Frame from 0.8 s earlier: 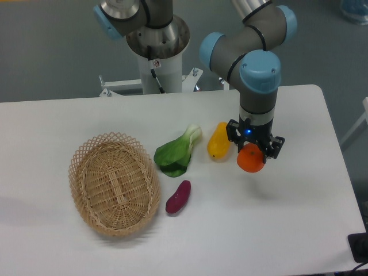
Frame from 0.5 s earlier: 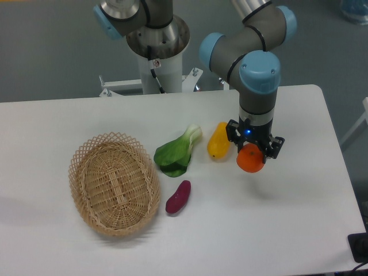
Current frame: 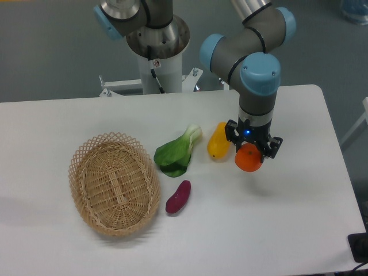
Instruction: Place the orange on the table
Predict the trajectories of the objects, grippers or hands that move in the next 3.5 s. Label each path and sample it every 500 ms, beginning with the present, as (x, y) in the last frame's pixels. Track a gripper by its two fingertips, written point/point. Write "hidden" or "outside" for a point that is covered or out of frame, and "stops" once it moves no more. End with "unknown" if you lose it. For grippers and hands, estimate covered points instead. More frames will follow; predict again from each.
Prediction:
orange: (249, 158) (237, 170) (229, 186) (229, 201) (232, 205) stops
gripper: (256, 159)/(244, 154) (244, 170)/(232, 165) (235, 185)/(222, 180) (237, 203)/(222, 199) (251, 200)/(220, 195) (257, 196)/(224, 190) (269, 173)/(238, 160) (285, 162)/(253, 149)

